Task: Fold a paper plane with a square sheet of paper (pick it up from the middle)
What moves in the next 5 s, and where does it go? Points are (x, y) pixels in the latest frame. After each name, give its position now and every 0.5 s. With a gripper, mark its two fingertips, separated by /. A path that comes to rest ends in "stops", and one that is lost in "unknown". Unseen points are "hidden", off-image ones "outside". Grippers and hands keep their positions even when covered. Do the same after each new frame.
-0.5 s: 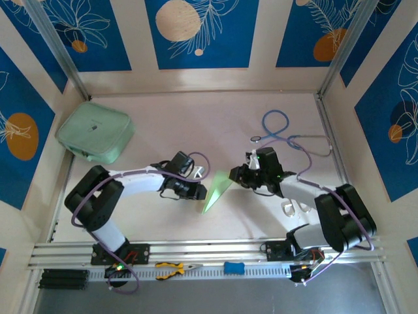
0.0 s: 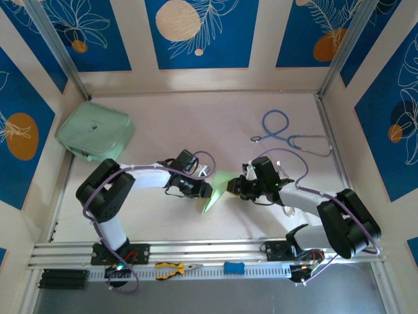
green paper plane: (218, 188) (215, 184) (212, 180) (210, 177) (209, 180) (210, 183) (210, 185) (210, 185) (210, 185) (206, 182) (202, 180)
robot's left gripper: (207, 197)/(211, 197) (211, 198)/(215, 197) (212, 192)/(213, 192) (203, 187)/(203, 187) (203, 189)/(203, 189) (202, 192)/(203, 192) (202, 193)/(205, 195) (202, 195)/(205, 196) (204, 195)/(206, 196) (197, 192)/(198, 192) (196, 190)/(199, 191)
robot's right gripper: (226, 189)/(230, 191) (223, 193)/(226, 196) (224, 191)/(228, 193) (223, 183)/(229, 188) (211, 179)/(217, 183) (216, 184)/(217, 185) (216, 185)/(217, 186) (216, 185)/(217, 186) (216, 185)/(217, 186) (221, 178)/(225, 181) (225, 182)/(230, 186)

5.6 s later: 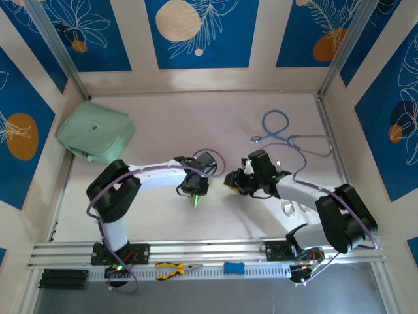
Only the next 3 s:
robot's left gripper: (196, 190)/(201, 191) (196, 189)/(204, 189) (196, 187)/(204, 187) (194, 180)/(204, 180) (154, 161)/(178, 160) (115, 154)/(140, 151) (121, 151)/(144, 151)
robot's right gripper: (225, 183)/(230, 186) (227, 186)/(232, 189) (231, 185)/(236, 188) (238, 183)/(244, 187) (258, 158)/(275, 163) (267, 156)/(286, 156) (262, 152)/(282, 150)

